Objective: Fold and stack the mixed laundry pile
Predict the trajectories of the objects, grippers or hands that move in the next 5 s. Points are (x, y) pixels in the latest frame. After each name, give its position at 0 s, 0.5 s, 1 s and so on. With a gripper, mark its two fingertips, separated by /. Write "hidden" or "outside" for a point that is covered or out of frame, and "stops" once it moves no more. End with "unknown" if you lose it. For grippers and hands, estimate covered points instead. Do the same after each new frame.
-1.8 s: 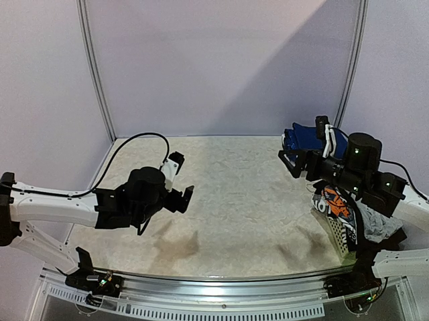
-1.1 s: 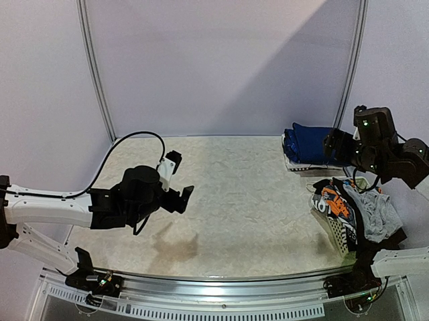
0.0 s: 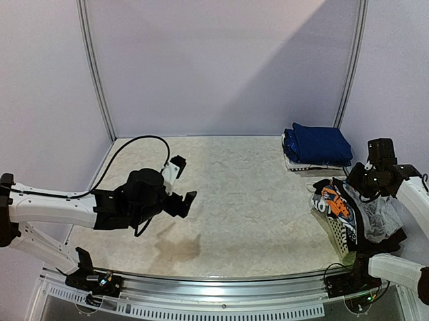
grey shirt: (375, 214) (376, 214) (377, 200) (320, 135) (280, 147) (260, 161) (253, 165) (225, 166) (196, 186) (179, 199) (172, 204)
robot's left gripper: (171, 179)/(196, 194) (170, 179)/(195, 194) (171, 179)/(196, 194) (179, 179)/(202, 195) (194, 170)/(212, 192) (211, 161)/(226, 189) (235, 159)/(235, 159) (197, 143)/(197, 143) (169, 143)/(169, 143) (154, 166)/(154, 167) (155, 163)/(156, 163)
robot's right gripper: (348, 178)/(357, 185) (347, 184)/(347, 184) (362, 143)/(362, 143) (336, 80)/(336, 80) (278, 72)/(278, 72) (262, 86)/(262, 86) (258, 93)/(258, 93) (253, 117)/(253, 117) (240, 141)/(241, 140) (211, 176)/(218, 175) (183, 184)/(196, 179)

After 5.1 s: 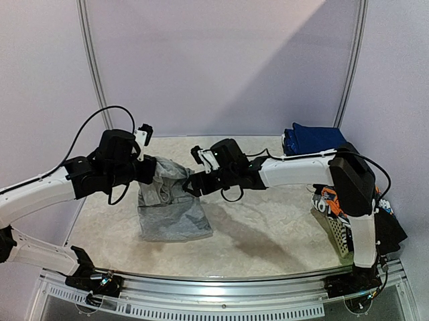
grey shirt: (172, 204) (172, 204) (172, 197) (208, 143) (210, 162) (221, 168) (239, 177) (264, 174) (266, 171) (254, 154) (224, 145)
robot's left gripper: (155, 163)/(155, 163) (155, 162)/(156, 162) (148, 154)/(149, 154) (159, 121)/(171, 125) (147, 141)/(170, 150) (181, 169)/(200, 182) (200, 174)/(208, 193) (220, 188)/(221, 202) (238, 191)/(239, 195) (211, 141)/(211, 141) (163, 142)/(182, 154)
robot's right gripper: (183, 188)/(197, 183) (181, 186)/(187, 185) (190, 168)/(190, 168) (192, 97)/(192, 97) (204, 98)/(204, 98) (201, 103)/(202, 103) (242, 115)/(242, 115) (258, 108)/(258, 108) (270, 102)/(270, 102) (288, 86)/(288, 86) (278, 141)/(278, 141)

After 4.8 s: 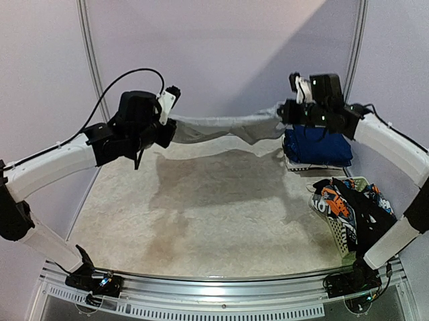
grey shirt: (227, 128) (217, 179) (217, 180) (217, 180) (220, 178) (227, 171) (234, 165) (233, 159) (219, 177) (214, 183) (214, 182)
robot's left gripper: (166, 120)/(175, 125) (152, 203)/(174, 215) (150, 210)/(166, 215) (156, 212)/(167, 215) (164, 210)/(164, 210) (146, 182)/(146, 182) (123, 143)/(123, 143) (110, 112)/(110, 112) (135, 146)/(157, 148) (136, 165)/(156, 166) (124, 201)/(142, 200)
robot's right gripper: (278, 111)/(279, 111) (259, 192)/(259, 192) (269, 194)/(270, 194) (273, 196)/(273, 196) (276, 197)/(276, 197) (287, 160)/(287, 160) (306, 113)/(307, 113) (322, 76)/(322, 76) (253, 129)/(275, 134) (259, 151)/(280, 155) (259, 194)/(279, 197)

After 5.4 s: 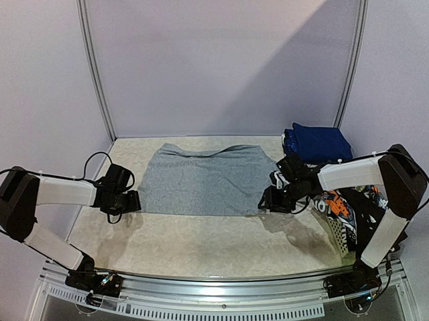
grey shirt: (214, 182) (214, 182) (214, 182) (214, 179) (214, 177) (214, 174) (211, 158) (209, 156) (209, 182) (209, 199) (209, 199)
robot's left gripper: (124, 207)/(139, 204) (128, 206)/(138, 203) (129, 206)/(137, 203) (129, 208)/(134, 206) (135, 201)/(135, 201) (116, 164)/(116, 164) (88, 114)/(88, 114) (76, 79)/(76, 79) (131, 149)/(142, 146) (129, 149)/(146, 145) (142, 186)/(158, 185)
robot's right gripper: (258, 207)/(269, 210) (256, 212)/(264, 214) (259, 213)/(264, 214) (260, 213)/(262, 214) (265, 213)/(265, 213) (277, 161)/(277, 161) (310, 98)/(310, 98) (314, 76)/(315, 77) (248, 134)/(261, 140) (253, 135)/(269, 145) (255, 160)/(275, 161)

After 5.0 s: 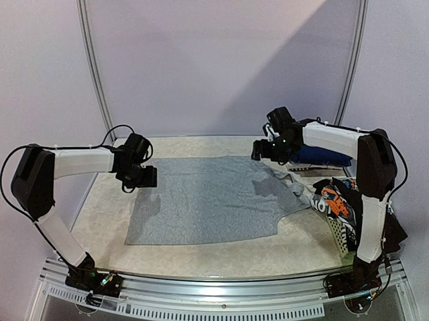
robot's left gripper: (141, 184)/(156, 183) (147, 205)/(162, 206) (135, 207)/(150, 207) (126, 198)/(141, 197) (155, 207)/(169, 209) (152, 212)/(165, 214) (148, 213)/(161, 215) (147, 211)/(166, 214) (127, 208)/(151, 210) (119, 212)/(144, 213) (117, 213)/(141, 214)
robot's right gripper: (253, 157)/(272, 159) (272, 176)/(292, 175) (280, 170)/(300, 169) (282, 171)/(302, 171) (290, 177)/(304, 177) (294, 185)/(298, 185) (302, 175)/(302, 175) (294, 170)/(313, 168) (260, 195)/(278, 192) (254, 239)/(269, 235) (252, 238)/(261, 237)

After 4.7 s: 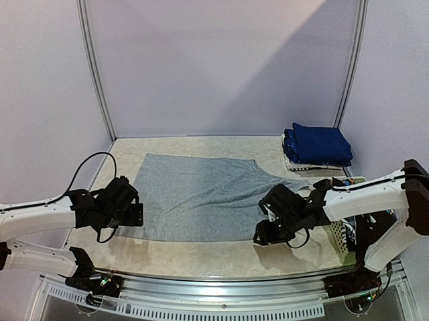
grey shirt: (202, 198) (202, 198) (205, 199) (206, 199) (206, 199) (207, 199) (209, 200) (211, 200) (212, 198) (212, 194) (212, 192)
robot's left gripper: (118, 212)/(142, 213) (117, 213)/(141, 214) (116, 217)/(139, 218) (118, 230)/(134, 232) (118, 236)/(130, 237) (122, 239)/(128, 239) (126, 239)/(126, 239) (128, 235)/(128, 235) (126, 229)/(126, 229) (127, 215)/(127, 215) (131, 207)/(131, 207)
robot's right gripper: (254, 241)/(267, 239) (254, 236)/(259, 236) (262, 234)/(263, 234) (272, 236)/(272, 236) (271, 235)/(271, 235) (270, 235)/(270, 235) (271, 235)/(271, 235) (280, 232)/(280, 232) (283, 226)/(283, 226) (280, 216)/(280, 216) (279, 210)/(280, 209)

